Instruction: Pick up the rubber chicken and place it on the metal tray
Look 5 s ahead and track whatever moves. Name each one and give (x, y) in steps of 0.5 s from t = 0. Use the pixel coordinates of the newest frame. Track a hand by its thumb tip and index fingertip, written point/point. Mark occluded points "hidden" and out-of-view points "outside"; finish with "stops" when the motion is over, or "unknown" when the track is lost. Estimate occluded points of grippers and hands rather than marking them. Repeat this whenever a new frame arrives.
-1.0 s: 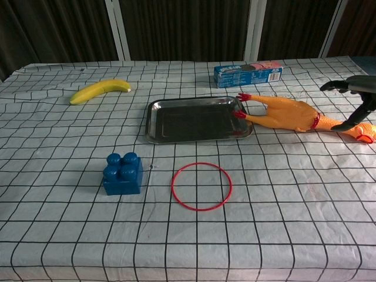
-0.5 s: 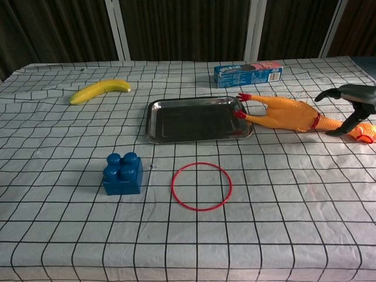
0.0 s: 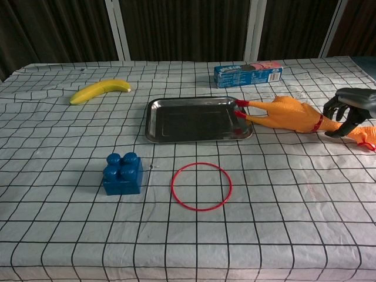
orange rubber chicken: (304, 118) (295, 98) (275, 71) (197, 73) (144, 81) (119, 79) (115, 89) (121, 89) (124, 87) (116, 92) (108, 87)
right robot hand: (325, 133)/(326, 119) (317, 105)/(318, 93) (304, 78)/(310, 59) (228, 73)/(227, 54) (180, 80)/(176, 59) (156, 80)/(153, 59) (156, 88)/(154, 68) (158, 85)/(157, 66) (161, 84)/(161, 65) (153, 87)/(154, 68) (149, 85)/(152, 66)
left robot hand: outside outside outside (0, 103)/(9, 29) (38, 123)/(53, 41) (66, 119)/(75, 47) (79, 106)/(83, 67) (83, 109)/(84, 71) (85, 112)/(85, 56) (94, 120)/(94, 60) (96, 104)/(79, 67)

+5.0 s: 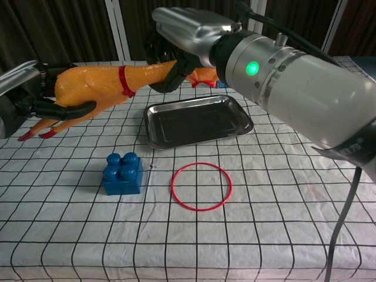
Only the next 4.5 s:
orange rubber chicken: (108, 87) (107, 88) (139, 84) (184, 81) (197, 99) (200, 112) (217, 107) (224, 102) stops
right robot hand: (149, 85)/(152, 66) (157, 84)/(159, 66) (187, 79)/(189, 63) (223, 81)/(226, 66) (231, 103)/(235, 89) (239, 119)/(234, 97) (248, 114)/(238, 75) (265, 108)/(254, 57) (288, 98)/(274, 39) outside
left robot hand: (96, 104)/(79, 67) (94, 106)/(79, 66) (86, 125)/(87, 55) (36, 108)/(30, 39) (25, 107)/(19, 42) (23, 107)/(17, 46) (23, 107)/(17, 46) (22, 106)/(16, 46) outside outside

